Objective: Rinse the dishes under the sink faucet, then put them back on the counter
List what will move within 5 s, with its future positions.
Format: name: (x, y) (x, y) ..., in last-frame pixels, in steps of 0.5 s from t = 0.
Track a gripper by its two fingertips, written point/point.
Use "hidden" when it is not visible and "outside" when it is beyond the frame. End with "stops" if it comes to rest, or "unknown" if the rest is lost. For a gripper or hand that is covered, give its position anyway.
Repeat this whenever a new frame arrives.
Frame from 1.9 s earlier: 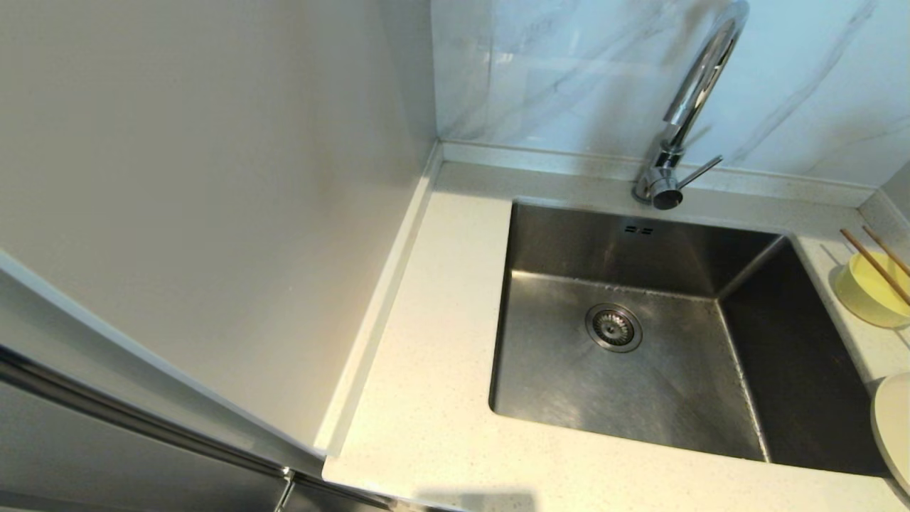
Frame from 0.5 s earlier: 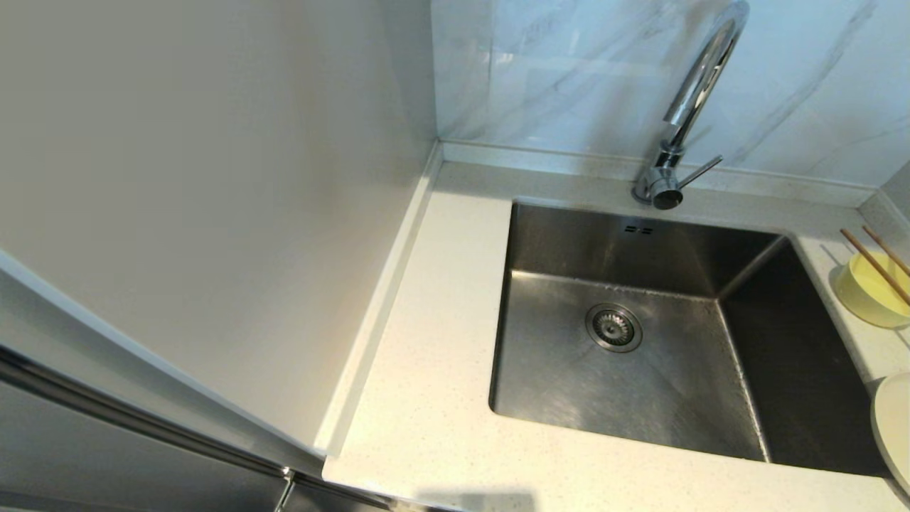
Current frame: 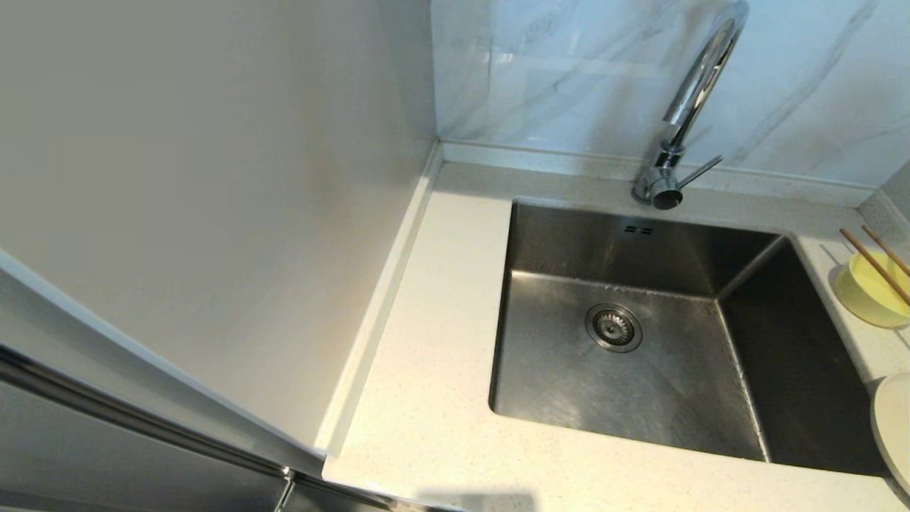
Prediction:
robot's right gripper: outside outside outside outside (818, 166)/(819, 166) (765, 149)/(767, 150) (740, 149)/(742, 149) (730, 145)/(732, 146) (720, 151)/(721, 152) (716, 182)/(718, 182) (733, 172)/(734, 172)

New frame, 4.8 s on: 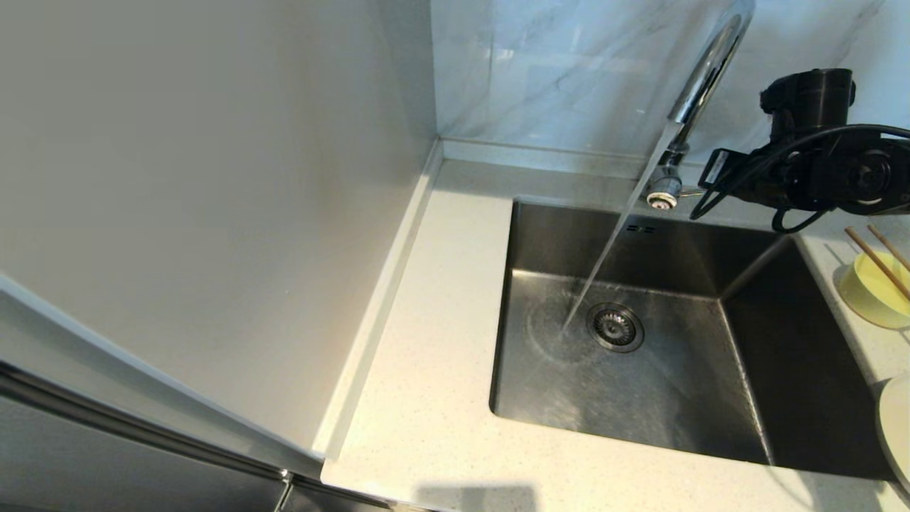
robot's right gripper: (720, 185)/(721, 185) (791, 141)/(793, 142) outside outside outside (903, 423)/outside (881, 462)/outside (853, 437)/outside (846, 442)/outside (842, 440)/outside (865, 454)/(907, 463)

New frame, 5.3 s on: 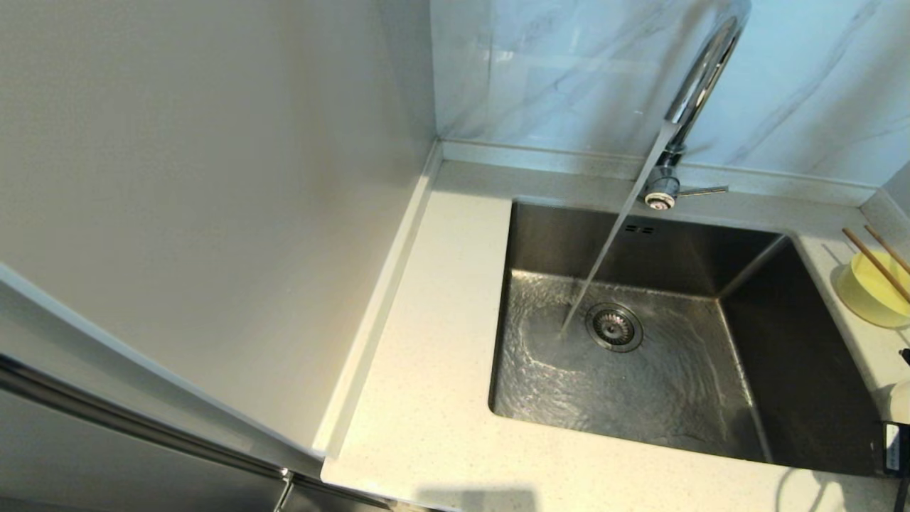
white plate: (894, 432) (890, 439) (890, 415) (880, 391) (838, 361) (776, 330) (712, 312) (677, 283) (659, 258) (651, 250) (649, 246)
robot's right gripper: (881, 457)/(884, 458) (864, 470)/(867, 470) (872, 399)/(874, 400) (871, 364)/(874, 365) (837, 341)/(839, 341) (777, 319)/(778, 318) (713, 319)/(714, 318) (663, 276)/(664, 275) (647, 236)/(648, 237) (638, 227)/(640, 227) (635, 222)/(637, 223)

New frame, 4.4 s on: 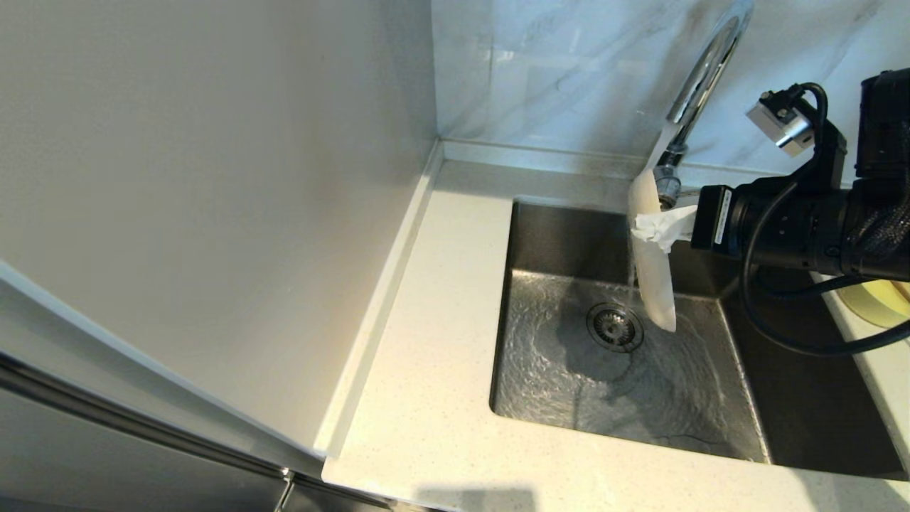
white plate: (651, 250) (649, 247) (647, 244) (648, 240) (681, 240) (714, 239) (747, 255) (778, 249) (796, 212) hidden hidden
robot's right gripper: (640, 227)/(641, 227) (637, 222)/(638, 222) (631, 220)/(633, 220) (626, 218)/(627, 218) (634, 221)/(635, 221) (686, 223)/(688, 223) (788, 166)/(789, 169) (785, 232)/(784, 235) (901, 112)/(901, 115) outside outside

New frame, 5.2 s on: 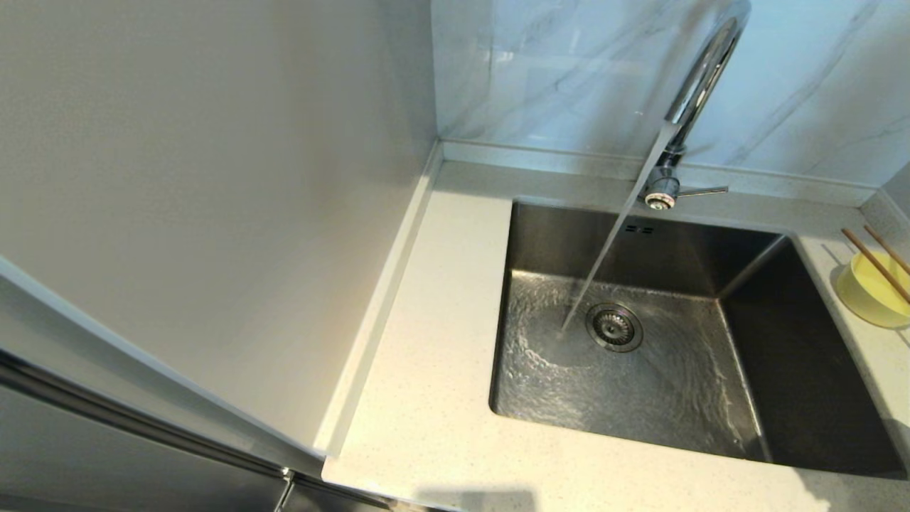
robot's right gripper: outside outside outside outside outside (903, 476)/outside (886, 434)/outside (908, 372)/outside outside outside (899, 271)/outside

